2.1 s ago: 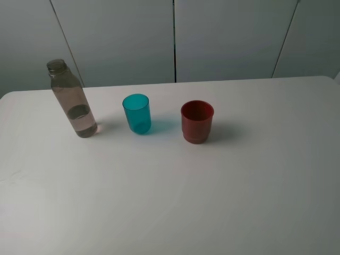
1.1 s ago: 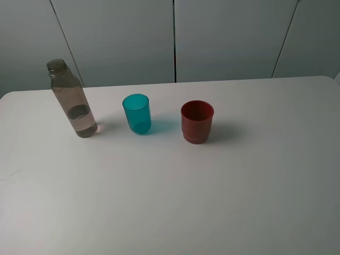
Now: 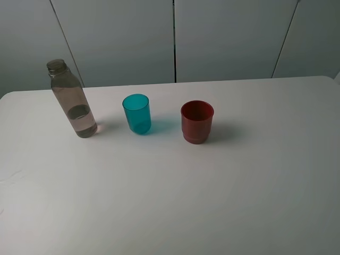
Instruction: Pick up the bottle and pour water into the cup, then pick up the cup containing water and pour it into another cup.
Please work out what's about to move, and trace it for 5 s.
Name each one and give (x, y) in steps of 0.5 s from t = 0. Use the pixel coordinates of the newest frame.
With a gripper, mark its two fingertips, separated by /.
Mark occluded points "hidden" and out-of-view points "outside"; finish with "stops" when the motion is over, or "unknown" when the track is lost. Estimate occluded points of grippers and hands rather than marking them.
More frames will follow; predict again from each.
black robot gripper: outside outside outside (12, 118)/(0, 114) (31, 118)/(10, 113) (50, 118)/(20, 113) (60, 118)/(28, 112) (66, 118)/(35, 111) (72, 118)/(42, 110) (75, 116)/(47, 107) (79, 113)/(51, 105)

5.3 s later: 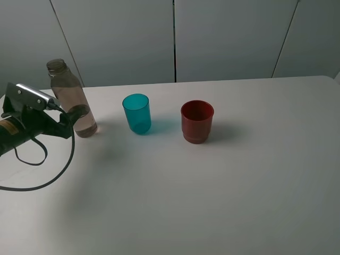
translucent brown bottle: (72, 99) (72, 99) (72, 99) (73, 98) (76, 97) (77, 95) (76, 92) (74, 76) (79, 64) (87, 62) (96, 67)
black robot gripper: (81, 112)/(54, 103) (87, 108)/(60, 99) (92, 107)/(65, 97) (96, 106)/(70, 97) (98, 105)/(74, 96) (99, 102)/(75, 95) (98, 99)/(75, 92) (96, 85)/(73, 77) (98, 76)/(80, 62) (103, 74)/(88, 57) (112, 81)/(99, 57)

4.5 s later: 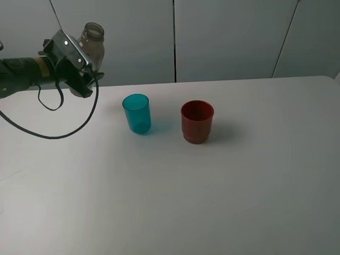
translucent brown bottle: (87, 62) (96, 67) (100, 72) (100, 73) (101, 74) (100, 73) (101, 74) (104, 75) stops
black robot gripper: (104, 74)/(89, 57) (112, 82)/(99, 57) (113, 87)/(102, 59) (112, 88)/(104, 60) (111, 89)/(106, 61) (108, 88)/(106, 61) (109, 89)/(107, 61) (110, 89)/(110, 62) (109, 88)/(111, 61) stops

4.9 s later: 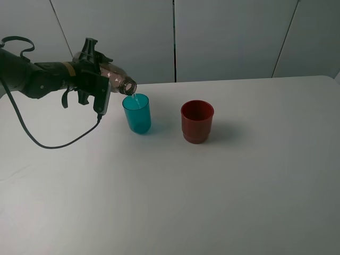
translucent brown bottle: (105, 72) (104, 72) (102, 71) (101, 70) (100, 68) (100, 67) (100, 65) (101, 63) (102, 61) (104, 60) (106, 59)
black robot gripper: (108, 87)/(113, 60) (107, 87)/(113, 59) (105, 85)/(111, 59) (103, 84)/(110, 57) (102, 82)/(110, 56) (101, 81)/(111, 54) (101, 79)/(112, 53) (101, 77)/(113, 51) (101, 74)/(114, 49) (103, 71)/(117, 47) (104, 71)/(118, 46)

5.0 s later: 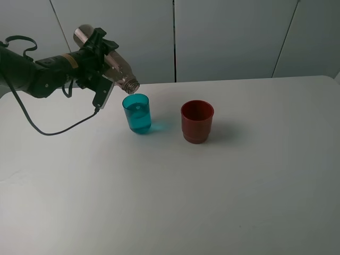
translucent brown bottle: (106, 59) (106, 58) (106, 58) (105, 61) (103, 64) (95, 61) (83, 62) (84, 69) (87, 75) (87, 78) (88, 83)
black robot gripper: (104, 71)/(118, 46) (104, 70)/(119, 46) (104, 70)/(119, 45) (108, 73)/(113, 48) (113, 77)/(107, 52) (109, 76)/(95, 55) (101, 77)/(88, 61) (104, 81)/(91, 68) (106, 85)/(93, 75) (107, 88)/(93, 77) (108, 91)/(94, 81)

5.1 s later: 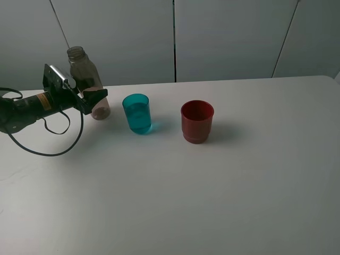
black robot gripper: (108, 92)/(95, 82) (108, 93)/(95, 83) (110, 95)/(96, 83) (110, 95)/(96, 82) (108, 98)/(94, 84) (103, 103)/(89, 90) (98, 115)/(83, 102) (96, 134)/(82, 121) (103, 132)/(93, 115) (115, 137)/(106, 120) (122, 135)/(111, 116)

